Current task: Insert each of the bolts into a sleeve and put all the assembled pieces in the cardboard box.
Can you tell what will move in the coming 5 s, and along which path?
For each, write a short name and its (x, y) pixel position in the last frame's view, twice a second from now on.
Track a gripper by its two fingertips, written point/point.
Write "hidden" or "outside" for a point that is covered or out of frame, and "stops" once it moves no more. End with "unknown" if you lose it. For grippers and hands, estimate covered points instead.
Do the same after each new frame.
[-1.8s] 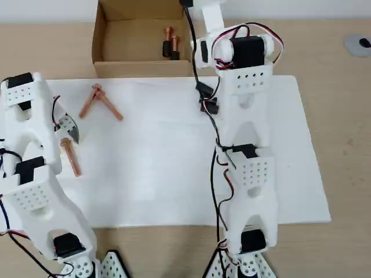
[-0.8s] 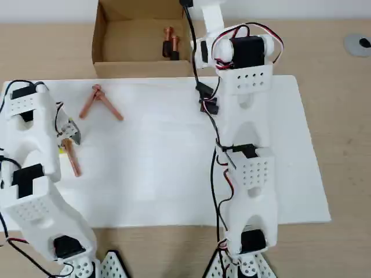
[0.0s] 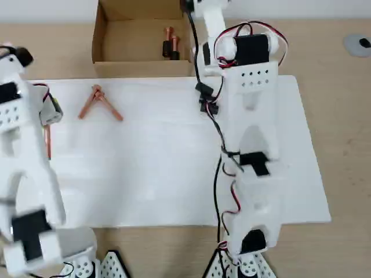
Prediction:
copper bolt: (48, 140) (42, 126) (35, 124) (35, 127) (38, 130) (39, 131) (39, 131) (39, 131) (41, 134) (43, 137) (46, 136)
black sleeve: (210, 108) hidden (210, 108) hidden hidden (206, 108) (203, 116) (184, 157) (156, 211) (142, 263) (140, 273)
black sleeve: (208, 100) (208, 100) (208, 100) hidden hidden hidden hidden (201, 115) (201, 116) (187, 133) (180, 130)
left gripper: (43, 129)/(52, 127) (37, 118)/(46, 114) (30, 121)/(38, 118) (30, 124)/(39, 121) (33, 127)/(41, 124) (34, 128)/(42, 125) (34, 128)/(42, 125) (34, 128)/(43, 125) (36, 132)/(45, 129) (37, 135)/(46, 132) (41, 134)/(50, 131)
right gripper: (222, 79)/(242, 78) (212, 113)/(227, 97) (213, 120)/(222, 97) (209, 115)/(218, 92) (207, 115)/(216, 94) (209, 116)/(217, 96) (208, 114)/(217, 95) (206, 111)/(216, 91) (201, 119)/(211, 98) (195, 127)/(204, 105) (187, 127)/(197, 105)

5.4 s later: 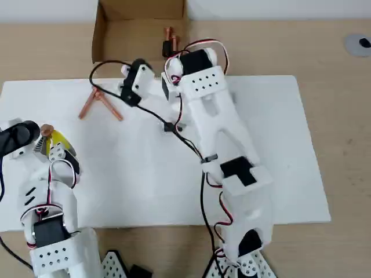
copper bolt: (50, 136) (52, 136) (53, 137) (53, 137) (53, 137) (53, 137) (57, 134) (63, 130) (68, 126) (73, 130) (72, 128)
black sleeve: (173, 127) hidden hidden (173, 127) (173, 126) (172, 124) hidden hidden hidden hidden (151, 119)
left gripper: (44, 133)/(53, 130) (46, 134)/(55, 131) (48, 135)/(56, 132) (48, 135)/(56, 132) (48, 135)/(56, 132) (48, 135)/(56, 132) (52, 131)/(61, 129) (57, 127)/(66, 124) (63, 123)/(72, 120) (66, 129)/(76, 127) (64, 127)/(75, 125)
right gripper: (181, 126)/(191, 104) (178, 132)/(184, 109) (176, 137)/(178, 113) (176, 135)/(178, 115) (175, 133)/(177, 118) (174, 129)/(175, 118) (173, 121)/(176, 112) (171, 113)/(178, 104) (170, 104)/(179, 97) (154, 119)/(165, 111) (145, 124)/(158, 112)

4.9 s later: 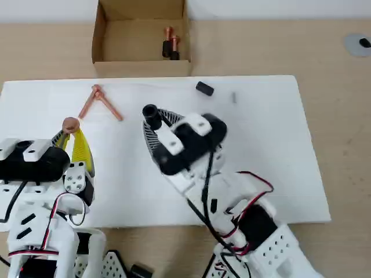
copper bolt: (73, 130) (69, 117) (84, 108) (119, 105) (129, 114) (123, 114) (128, 120) (128, 124) (122, 125) (124, 130) (124, 132)
black sleeve: (152, 116) (150, 127) (147, 133) (137, 143) stops
left gripper: (66, 129)/(77, 127) (56, 116)/(68, 114) (71, 107)/(82, 105) (106, 105)/(119, 104) (116, 112)/(129, 111) (111, 111)/(124, 111) (115, 117)/(128, 118) (117, 121)/(130, 123) (110, 122)/(124, 125) (112, 127)/(126, 130) (113, 128)/(127, 132)
right gripper: (145, 122)/(159, 110) (143, 133)/(157, 121) (140, 138)/(153, 126) (130, 149)/(143, 136) stops

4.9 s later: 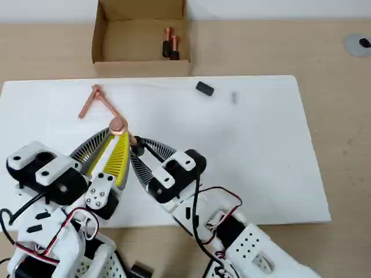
copper bolt: (124, 131) (125, 132) (126, 131) (130, 136) (137, 142) (148, 127) (161, 71) (168, 52) (171, 52) (168, 53) (165, 54)
black sleeve: (137, 146) (137, 146) (138, 146) hidden hidden (149, 134) (162, 82) hidden hidden hidden (162, 58)
assembled bolt and sleeve: (168, 42) (168, 42) (168, 42) (168, 42) (168, 42) (168, 42) (168, 42) hidden hidden hidden (157, 39)
left gripper: (112, 128)/(126, 131) (113, 129)/(127, 132) (115, 128)/(129, 131) (117, 128)/(135, 132) (115, 128)/(140, 133) (93, 128)/(120, 131) (64, 135)/(89, 131) (63, 123)/(86, 120) (67, 95)/(88, 89) (74, 93)/(97, 85) (83, 97)/(108, 88)
right gripper: (130, 151)/(143, 138) (131, 151)/(144, 138) (131, 152)/(144, 138) (132, 152)/(145, 139) (134, 152)/(146, 139) (142, 133)/(155, 122) (154, 76)/(168, 71) (162, 56)/(173, 52) (166, 57)/(176, 54) (166, 58)/(181, 54) (166, 58)/(187, 53)

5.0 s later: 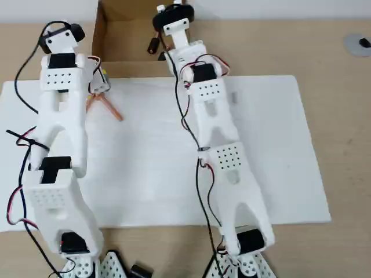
copper bolt: (109, 106) (109, 106) (109, 106) (109, 106) (109, 105) (109, 105) (111, 99) (100, 101) (94, 107) (98, 118) (99, 133)
assembled bolt and sleeve: (157, 39) (163, 42) stops
left gripper: (83, 97)/(108, 88) (79, 105)/(100, 94) (82, 112)/(102, 101) (89, 109)/(106, 98) (96, 105)/(111, 94) (101, 102)/(112, 93) (104, 91)/(113, 86) (96, 93)/(104, 92) (90, 100)/(99, 100) (95, 107)/(103, 107) (96, 123)/(104, 123)
right gripper: (166, 58)/(187, 53) (214, 64)/(233, 60) (232, 74)/(252, 72) (231, 74)/(251, 72) (231, 74)/(251, 72) (231, 74)/(250, 72) (231, 74)/(250, 73) (220, 80)/(239, 77) (208, 88)/(228, 81) (204, 96)/(220, 82) (200, 95)/(215, 81)

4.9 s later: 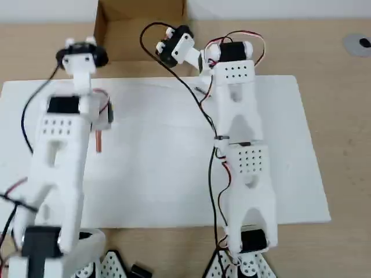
copper bolt: (99, 131) (101, 142) (102, 144) (102, 144) (103, 145) (103, 146) (103, 146) (99, 143) (94, 139) (92, 139) (80, 130)
black sleeve: (205, 89) hidden hidden hidden hidden hidden hidden hidden hidden (181, 117) (153, 145)
left gripper: (95, 120)/(104, 120) (97, 132)/(106, 132) (98, 134)/(107, 134) (98, 135)/(107, 135) (99, 135)/(107, 135) (99, 136)/(108, 136) (99, 136)/(108, 136) (93, 135)/(104, 135) (88, 134)/(100, 134) (85, 134)/(98, 135) (73, 126)/(88, 126)
right gripper: (201, 96)/(216, 81) (199, 95)/(210, 83) (199, 95)/(208, 84) (199, 95)/(207, 85) (203, 91)/(211, 82) (213, 81)/(221, 74) (220, 77)/(229, 70) (215, 93)/(225, 86) (209, 109)/(221, 103) (186, 123)/(199, 114) (147, 153)/(160, 140)

